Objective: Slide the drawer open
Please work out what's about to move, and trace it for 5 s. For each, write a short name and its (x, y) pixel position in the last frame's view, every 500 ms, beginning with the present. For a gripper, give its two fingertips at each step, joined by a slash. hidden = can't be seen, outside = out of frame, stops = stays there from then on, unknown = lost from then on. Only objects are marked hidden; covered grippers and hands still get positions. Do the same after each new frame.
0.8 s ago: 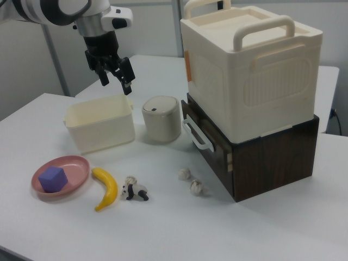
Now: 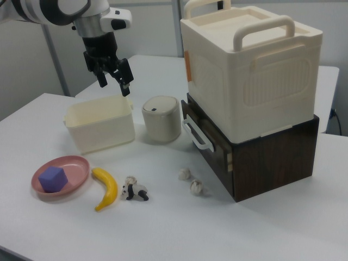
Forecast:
dark wooden drawer with white handle: (232, 132) (232, 132) (232, 132) (232, 132) (232, 132) (232, 132) (232, 132) (232, 132) (232, 132) (228, 133) (217, 136)
gripper: (126, 95)/(106, 87) (126, 95)/(105, 87) (127, 97)/(104, 91) (133, 99)/(103, 99) (145, 104)/(113, 110) (163, 115)/(134, 126) (184, 121)/(159, 135) (198, 129)/(173, 144) (199, 137)/(174, 152) (193, 143)/(168, 156) (184, 145)/(158, 157)

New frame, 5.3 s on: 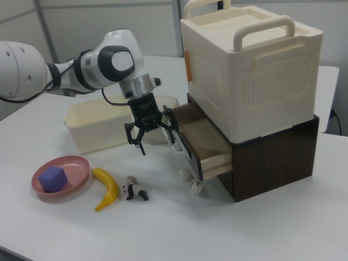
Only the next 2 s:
gripper: (173, 144)/(147, 155) (163, 140)/(136, 150) (147, 117)/(116, 121) (130, 105)/(105, 100) (120, 97)/(101, 88)

